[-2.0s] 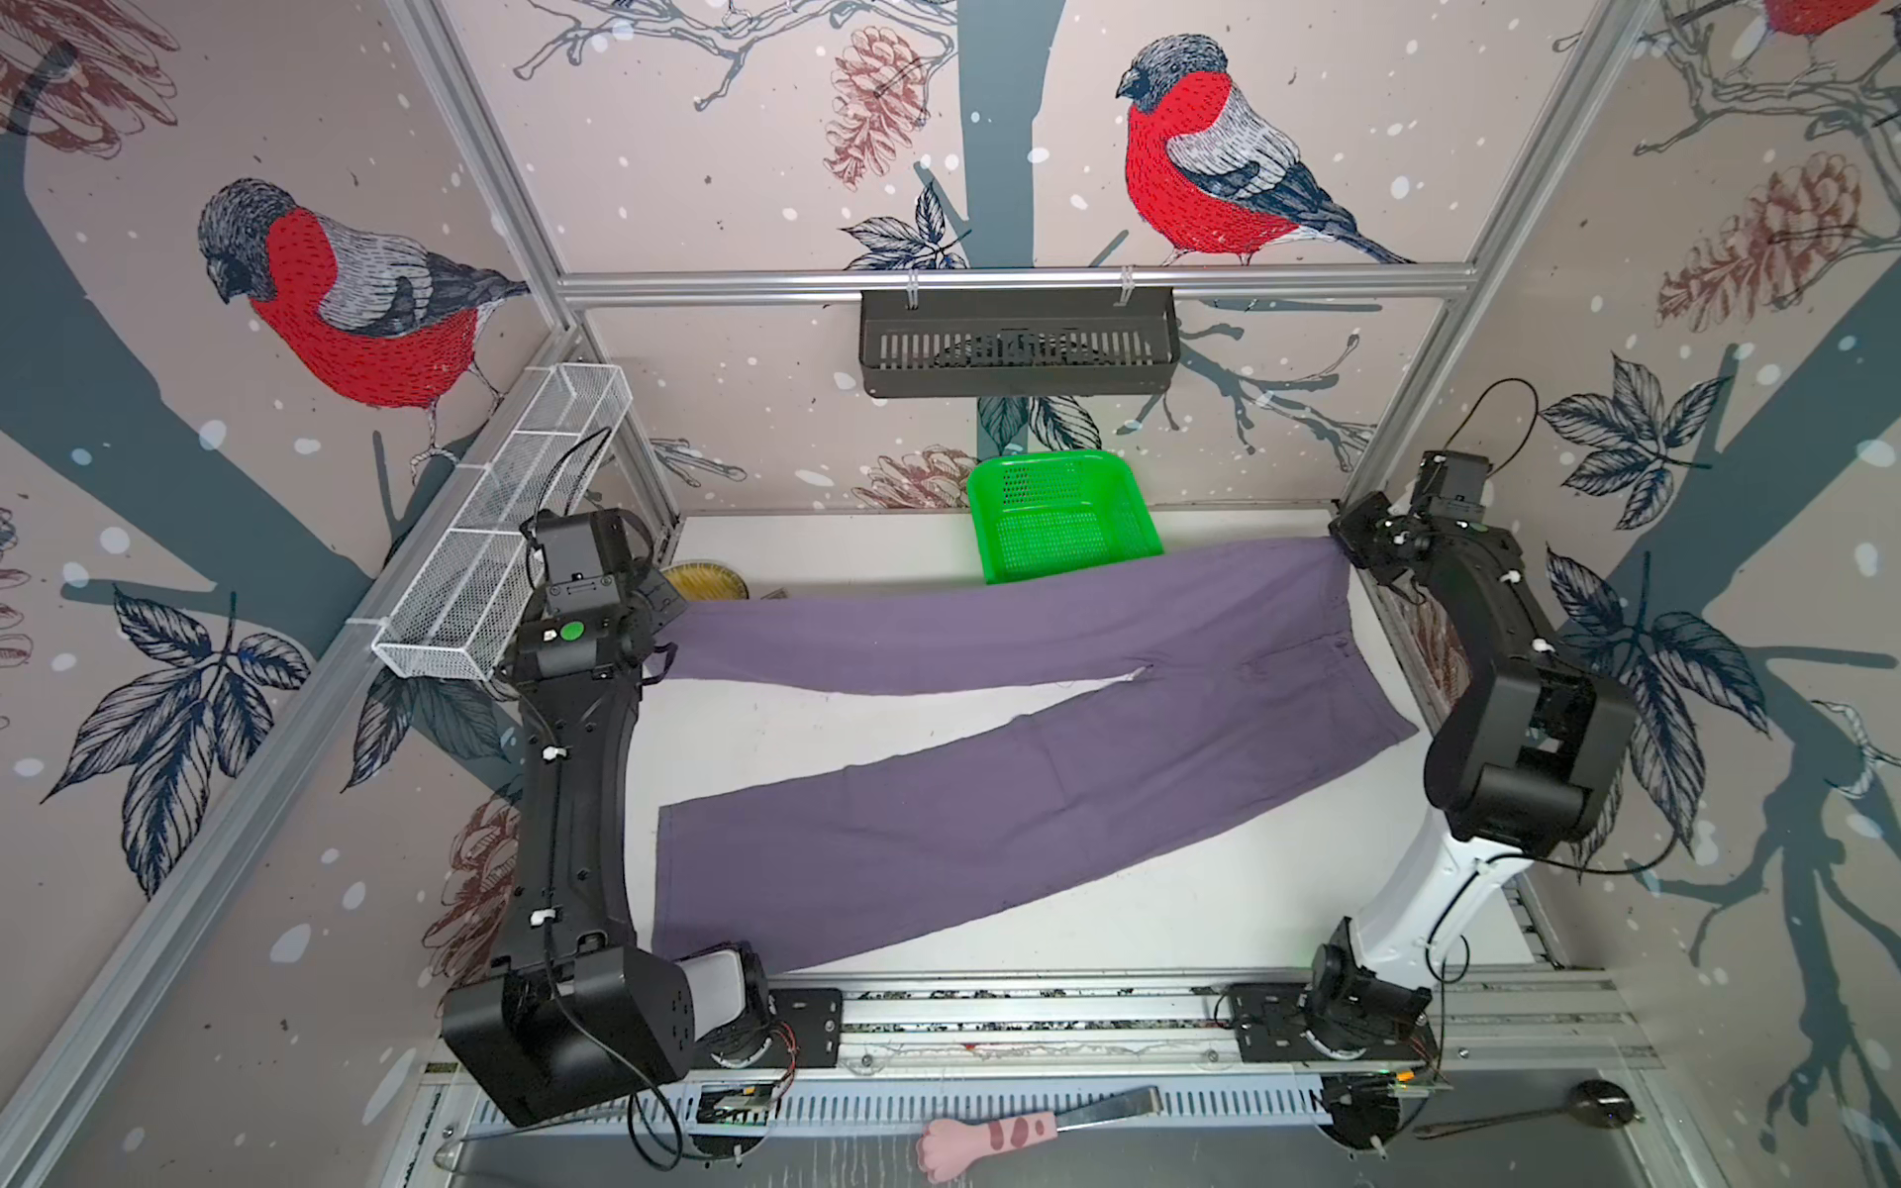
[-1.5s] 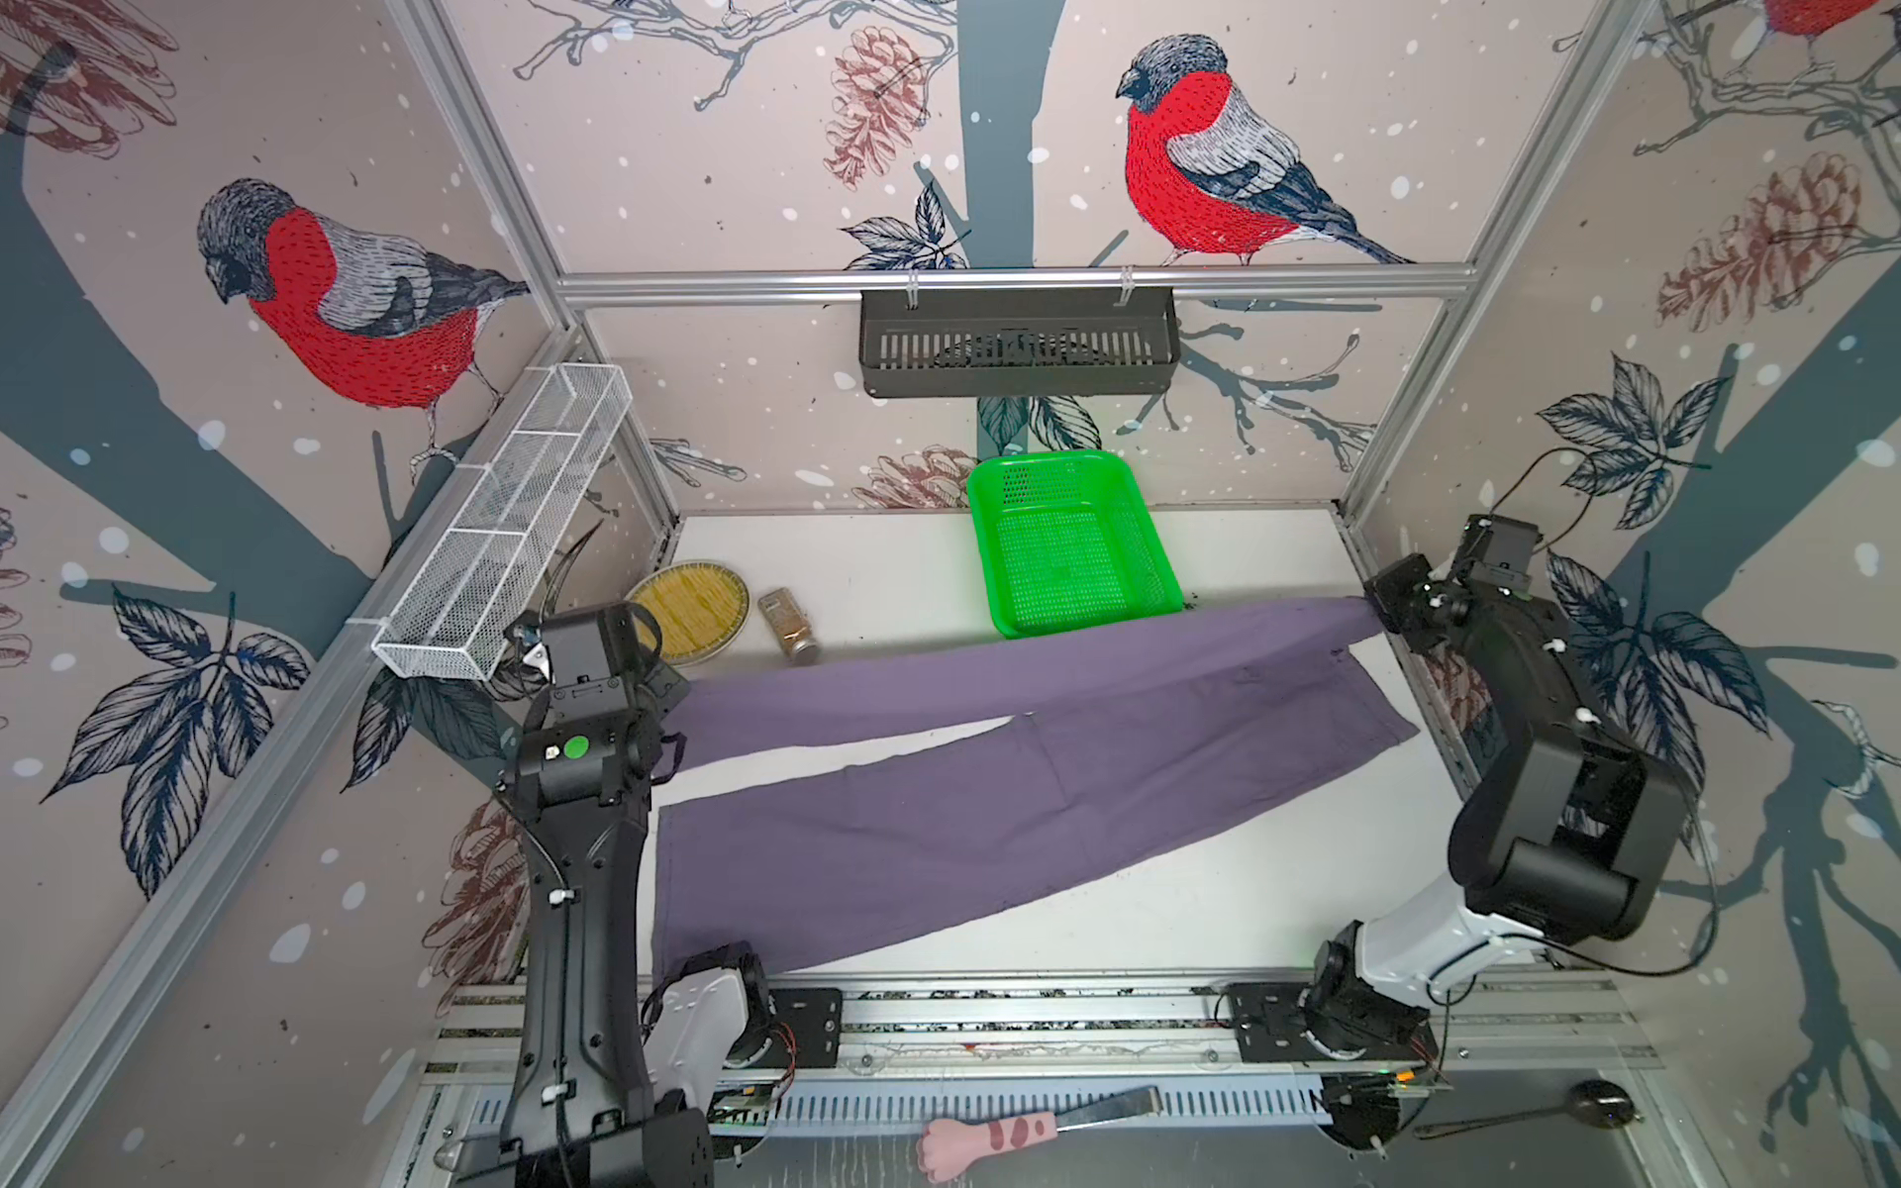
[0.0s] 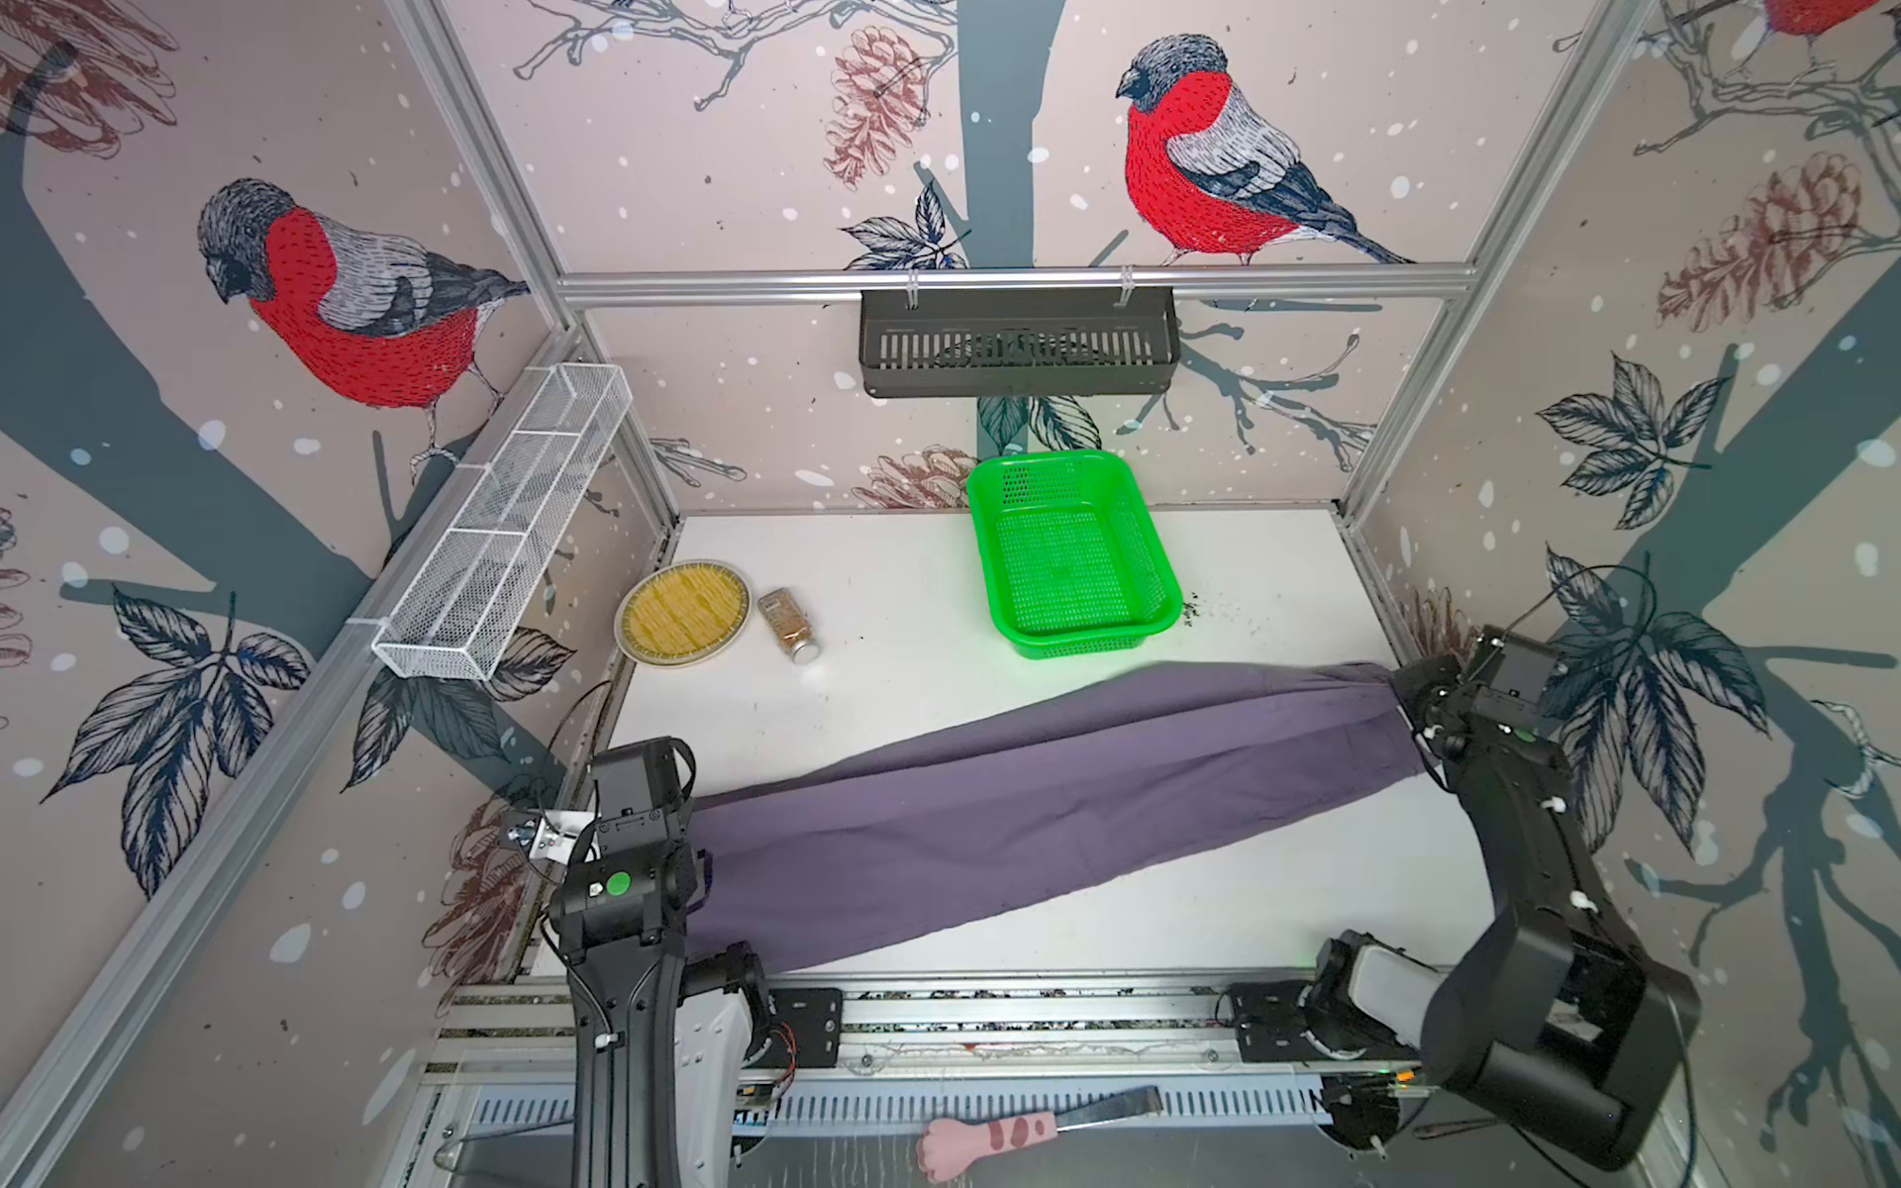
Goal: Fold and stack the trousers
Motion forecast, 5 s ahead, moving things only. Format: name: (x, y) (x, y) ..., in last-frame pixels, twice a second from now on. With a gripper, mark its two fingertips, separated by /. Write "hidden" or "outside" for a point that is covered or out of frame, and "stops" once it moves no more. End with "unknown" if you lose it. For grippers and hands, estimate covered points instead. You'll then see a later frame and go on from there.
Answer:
purple trousers: (1037, 808) (1031, 805) (1028, 802) (1031, 802) (1026, 787) (1019, 766) (1016, 760) (1018, 759) (1028, 751) stops
robot's left gripper: (633, 834)/(633, 832) (650, 868)/(650, 867) (606, 866)/(613, 832) (718, 843)/(726, 825) (746, 846)/(752, 833) (730, 782)/(736, 772) (710, 726)/(720, 715) (736, 794)/(749, 774) (745, 825)/(753, 810) (718, 799)/(727, 786) (715, 781)/(732, 757)
robot's right gripper: (1415, 682)/(1417, 685) (1413, 761)/(1416, 767) (1397, 702)/(1422, 745) (1286, 714)/(1319, 749) (1278, 723)/(1311, 757) (1267, 701)/(1299, 734) (1253, 675)/(1284, 707) (1288, 688)/(1322, 722) (1304, 726)/(1336, 762) (1290, 689)/(1323, 722) (1330, 684)/(1366, 724)

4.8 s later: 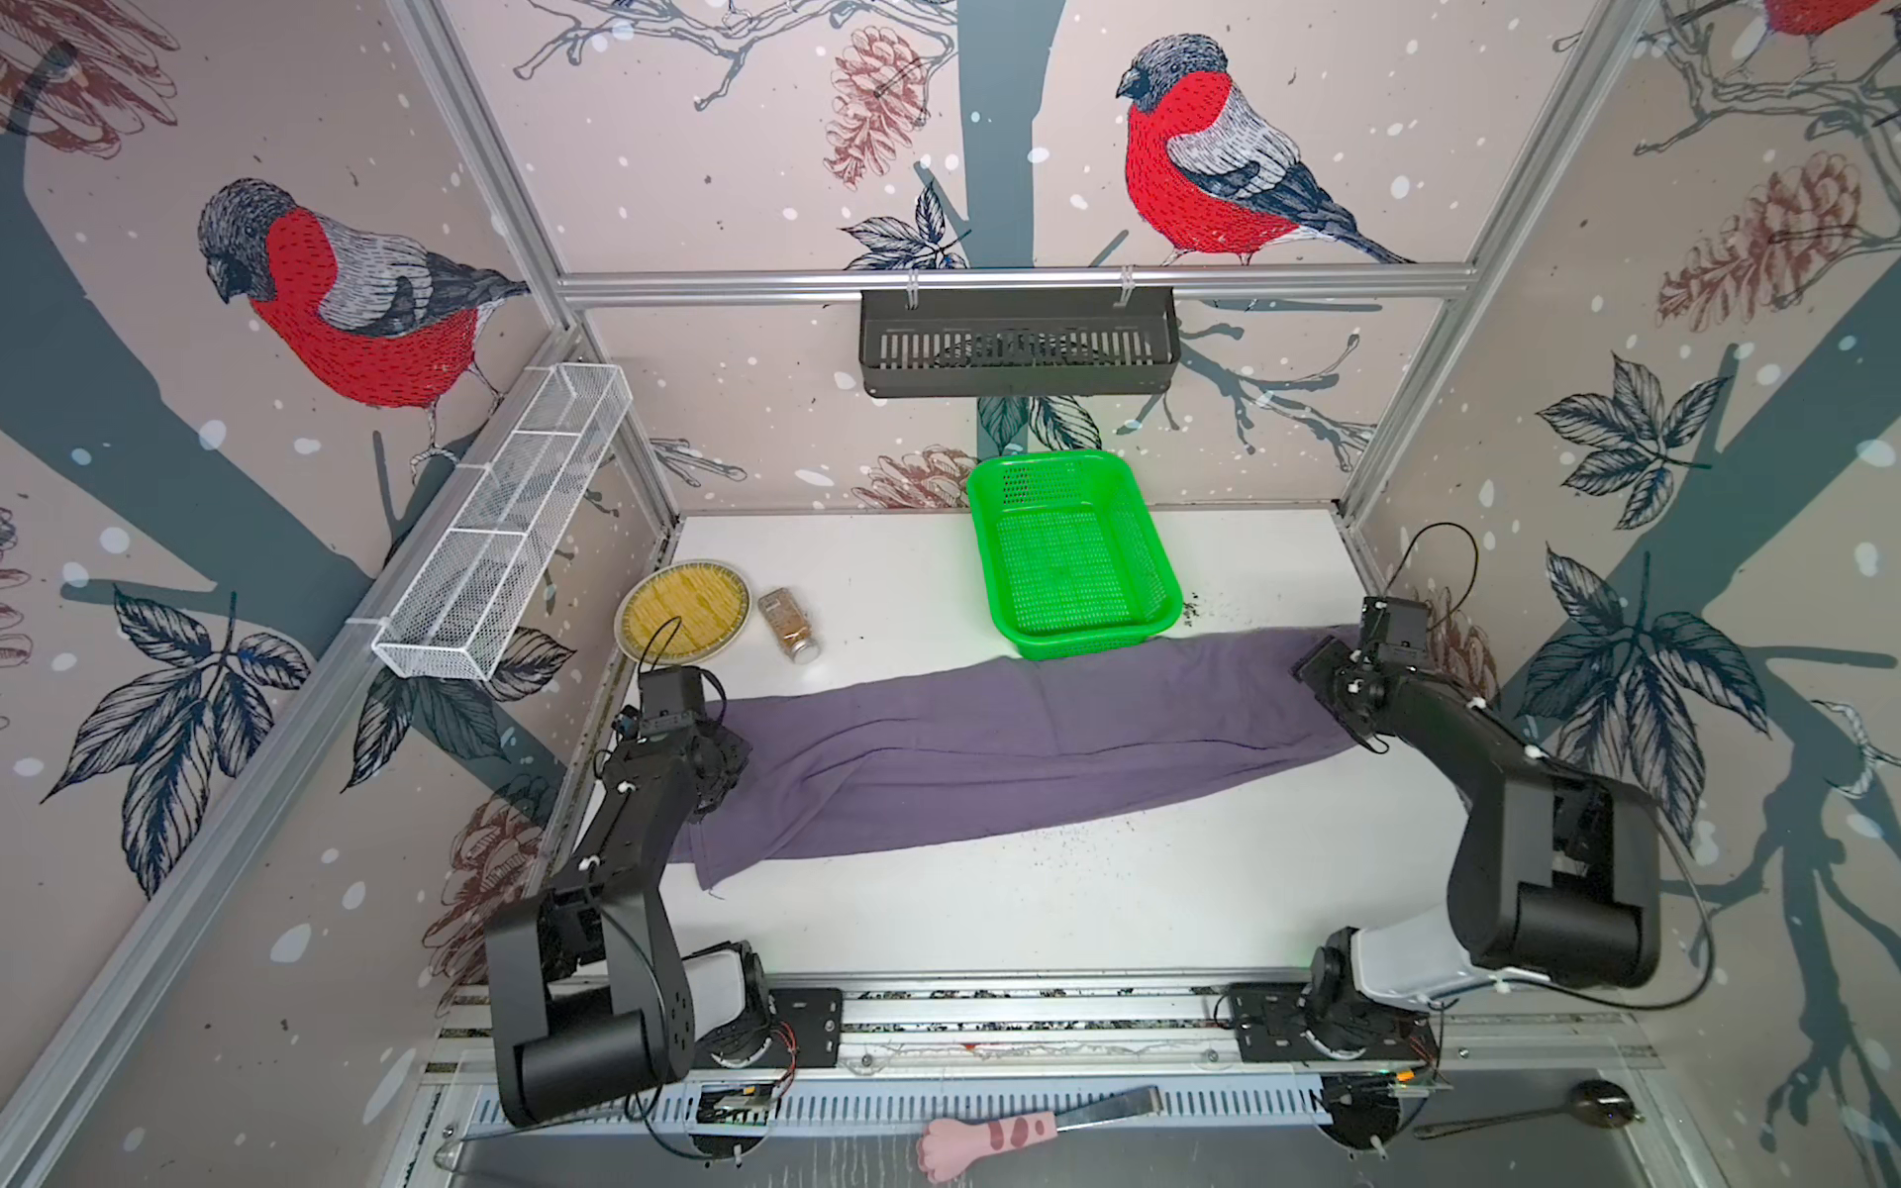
robot's left gripper: (714, 781)/(727, 763) (743, 831)/(762, 801) (767, 871)/(778, 833) (766, 854)/(770, 836) (753, 820)/(753, 820) (706, 804)/(706, 804) (708, 824)/(708, 824) (703, 826)/(703, 826) (716, 852)/(716, 852) (722, 865)/(722, 865) (695, 871)/(706, 845)
robot's right gripper: (1302, 665)/(1338, 701) (1338, 716)/(1369, 756) (1257, 691)/(1291, 725) (1215, 712)/(1250, 742) (1215, 726)/(1250, 756) (1226, 721)/(1258, 751) (1252, 733)/(1286, 765) (1269, 738)/(1302, 770) (1277, 739)/(1310, 772) (1280, 734)/(1312, 766) (1197, 714)/(1236, 728)

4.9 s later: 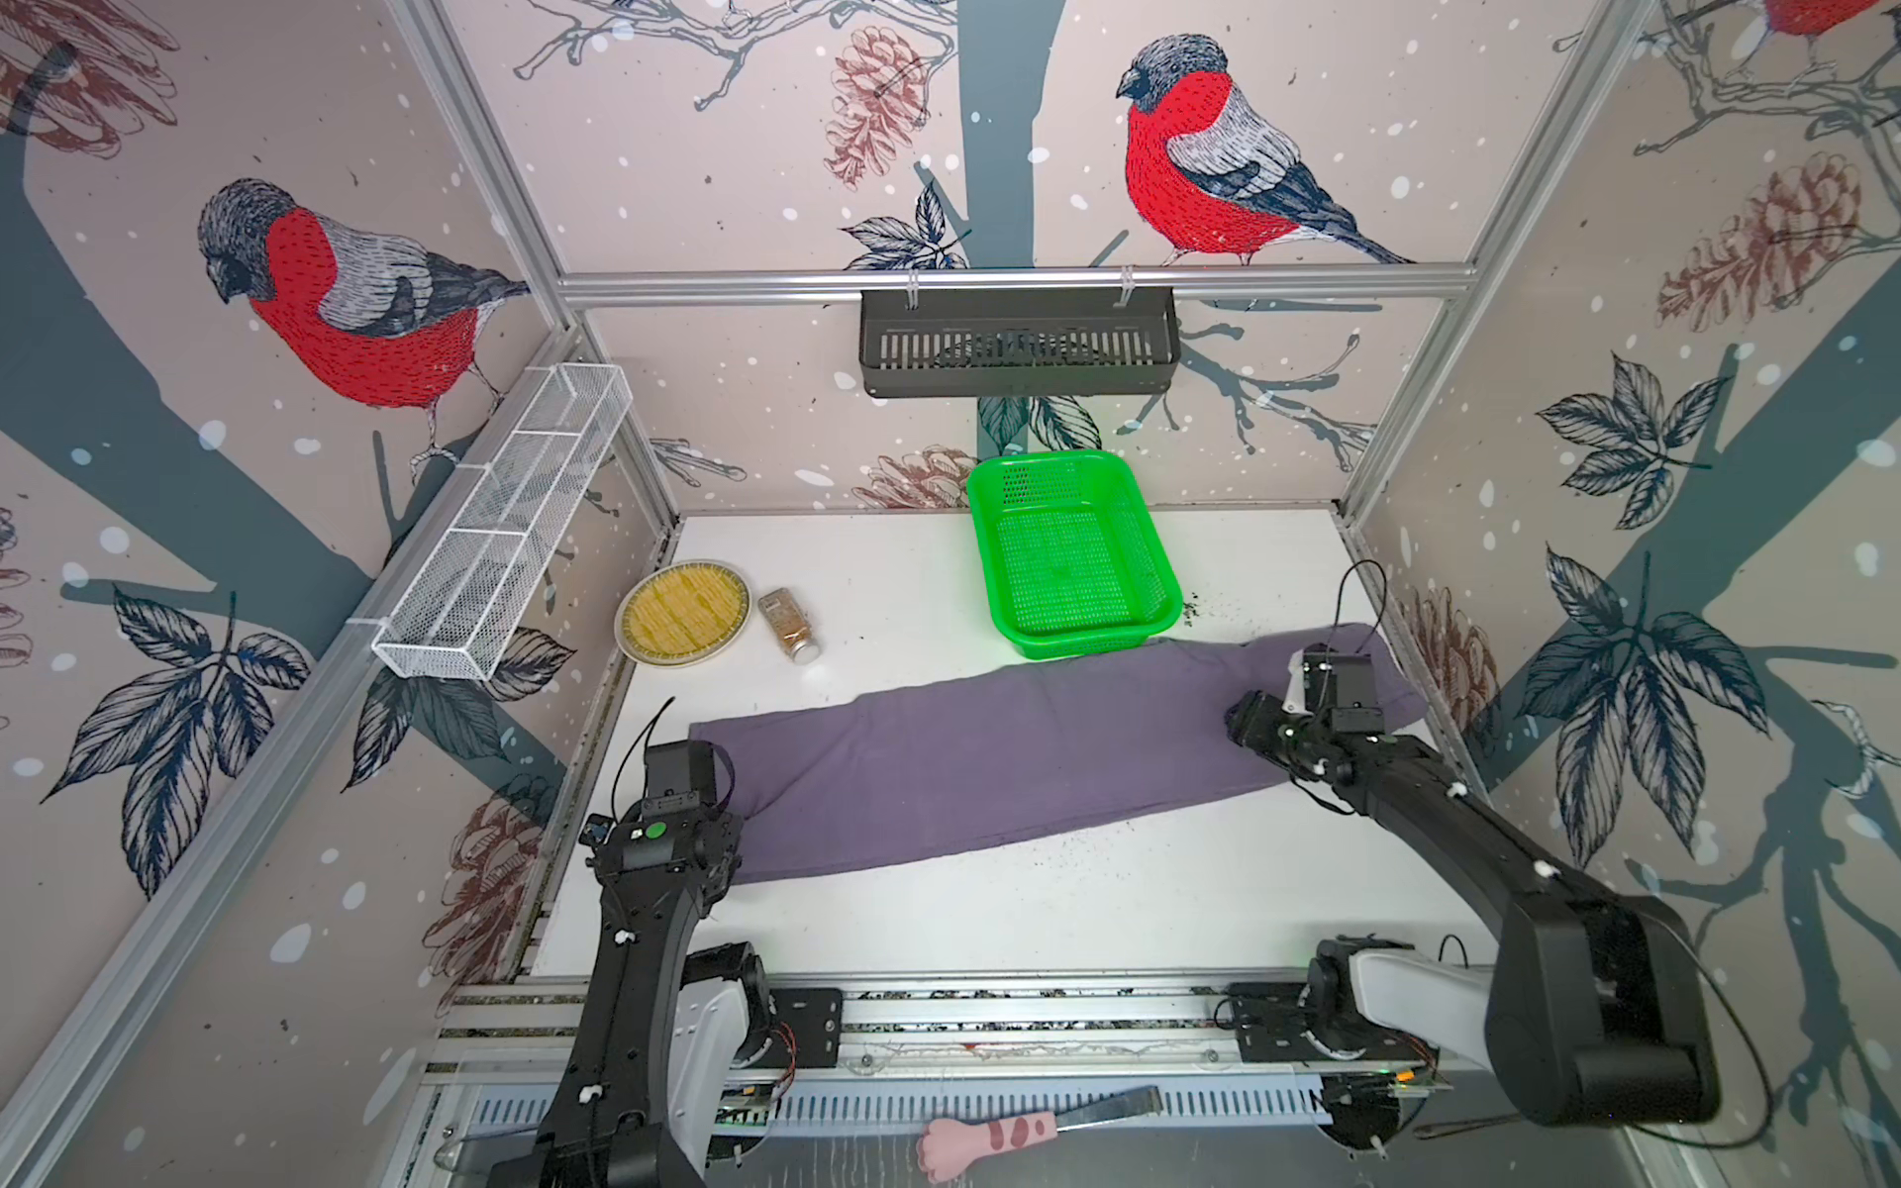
robot's left gripper: (700, 873)/(709, 851) (683, 838)/(700, 806) (712, 859)/(729, 825) (715, 861)/(731, 826) (720, 875)/(735, 839) (723, 882)/(738, 844) (723, 879)/(736, 843) (728, 878)/(740, 845) (739, 855)/(739, 855) (722, 832)/(729, 814) (725, 854)/(736, 829)
robot's right gripper: (1228, 715)/(1266, 736) (1056, 794)/(1080, 770) (1032, 835)/(1041, 810) (1039, 821)/(1045, 804) (1039, 819)/(1044, 802) (1044, 824)/(1050, 806) (1047, 806)/(1050, 799) (1046, 799)/(1047, 798) (1048, 787)/(1048, 786) (1045, 767)/(1046, 766) (1056, 817)/(1056, 816)

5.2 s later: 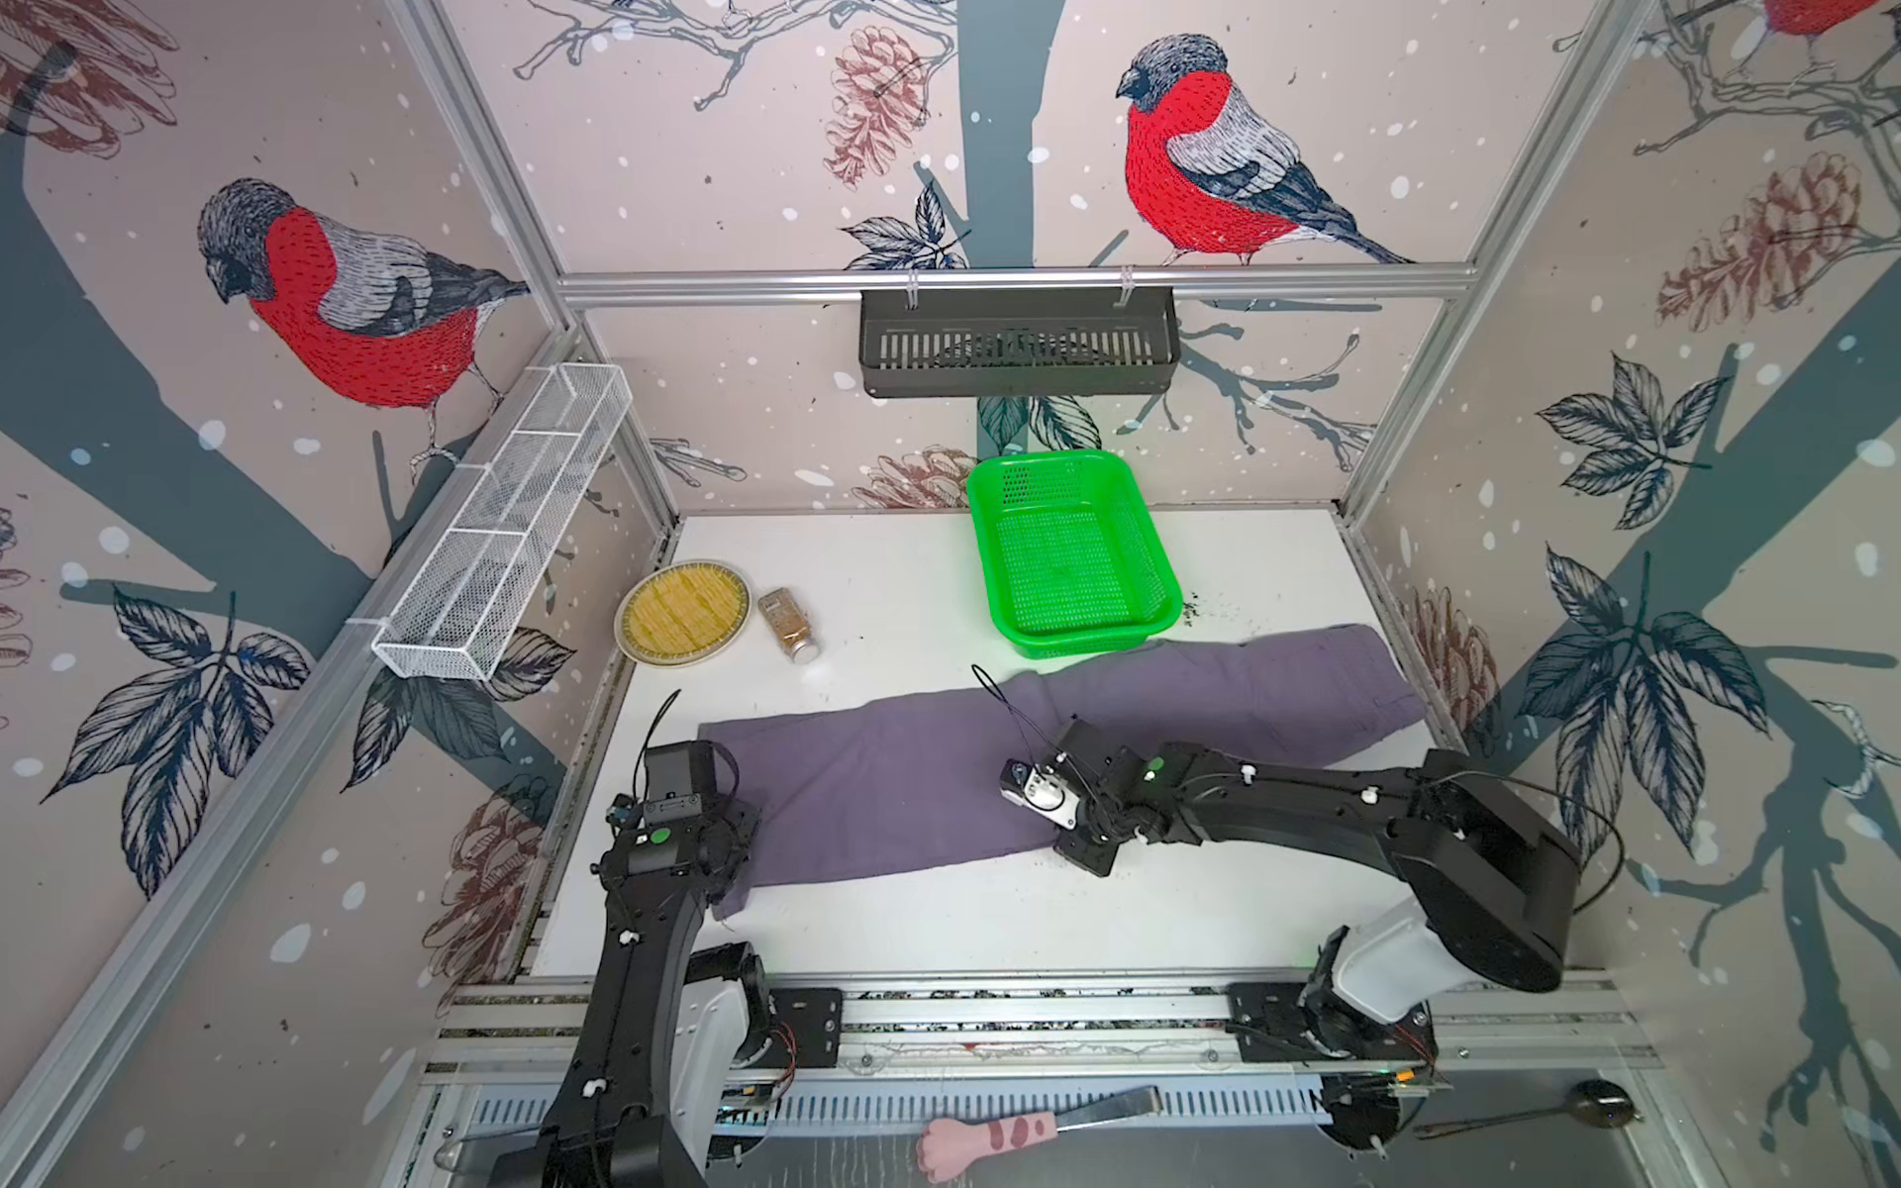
robot's left gripper: (727, 852)/(739, 826) (715, 820)/(737, 782) (730, 827)/(754, 793) (684, 779)/(714, 747) (662, 765)/(695, 745) (674, 764)/(703, 753) (696, 757)/(701, 756) (684, 729)/(685, 729) (667, 735)/(687, 729) (637, 769)/(693, 747) (651, 796)/(698, 771)
robot's right gripper: (1061, 838)/(1064, 832) (1048, 792)/(1064, 765) (1080, 794)/(1102, 775) (1067, 815)/(1090, 797) (1082, 770)/(1106, 753) (1087, 750)/(1112, 734) (1088, 752)/(1113, 736) (1087, 757)/(1112, 741) (1086, 758)/(1111, 741) (1088, 733)/(1124, 715) (1120, 699)/(1161, 684)

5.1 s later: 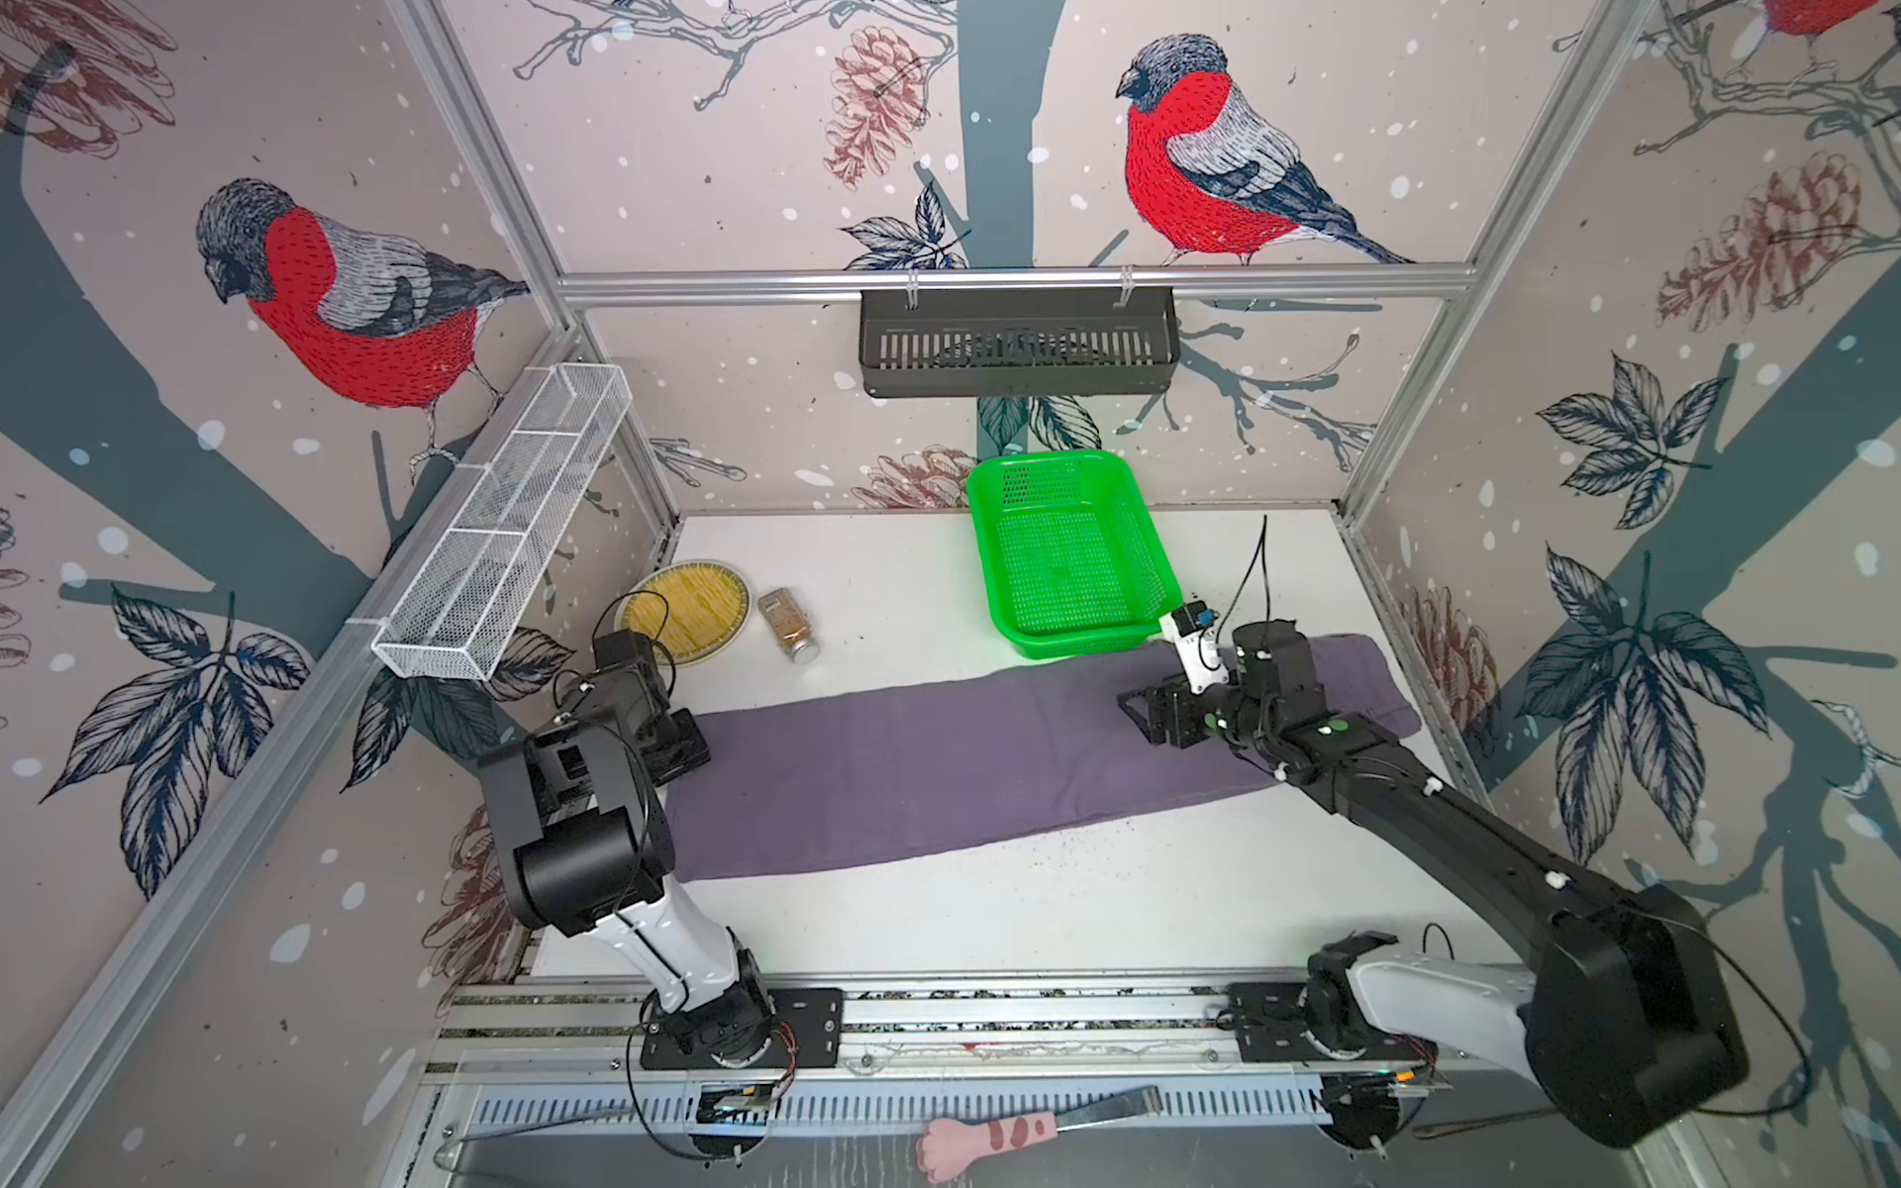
purple trousers: (1028, 754) (1028, 754) (987, 754) (947, 754) (989, 749) (1026, 748) (1039, 748) (1047, 748) stops
robot's left gripper: (662, 792)/(698, 773) (694, 775)/(697, 774) (640, 747)/(642, 745) (587, 717)/(589, 715) (742, 680)/(744, 678) (918, 693)/(920, 692) (948, 679)/(950, 677) (968, 684)/(970, 682) (993, 692)/(1007, 681) (954, 665)/(986, 651) (825, 774)/(856, 754)
robot's right gripper: (1120, 699)/(1162, 684) (1120, 704)/(1161, 690) (1118, 701)/(1159, 687) (1118, 698)/(1159, 684) (1118, 699)/(1159, 684) (1122, 699)/(1163, 683) (1123, 701)/(1164, 685) (1120, 704)/(1160, 689) (1116, 707)/(1156, 691) (1098, 719)/(1137, 698) (998, 747)/(1043, 733)

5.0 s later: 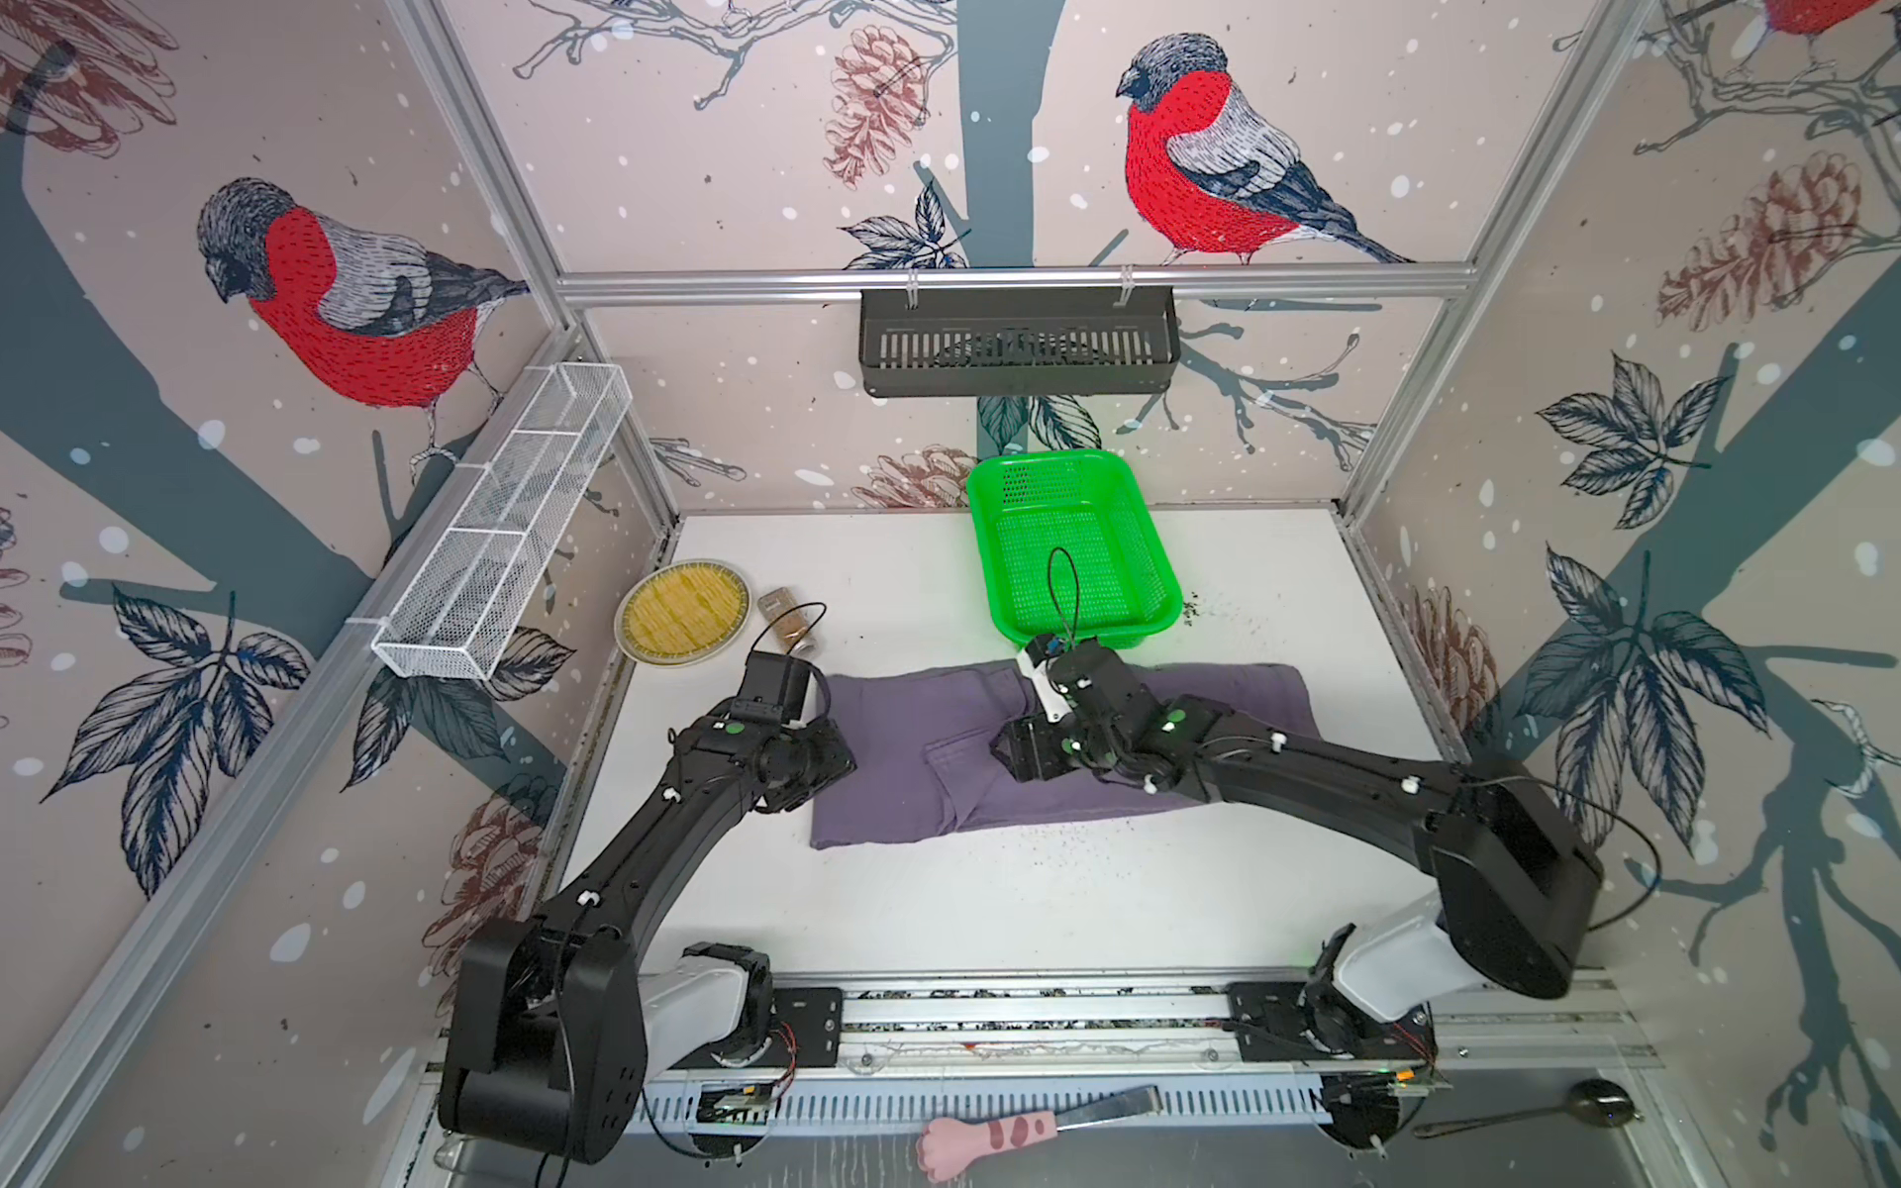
robot's left gripper: (822, 779)/(853, 759) (825, 800)/(852, 781) (833, 803)/(857, 785) (835, 800)/(858, 783) (833, 789)/(857, 773) (834, 788)/(858, 773) (834, 789)/(859, 774) (836, 789)/(862, 772) (823, 802)/(854, 781) (836, 819)/(866, 797) (844, 814)/(857, 804)
robot's right gripper: (990, 748)/(1036, 733) (918, 788)/(961, 761) (962, 767)/(993, 749) (1023, 790)/(1060, 779) (1008, 757)/(1045, 756) (1005, 784)/(1030, 783) (994, 744)/(998, 743) (1037, 789)/(1040, 788) (1023, 758)/(1052, 751) (1029, 706)/(1062, 702) (1014, 710)/(1036, 705)

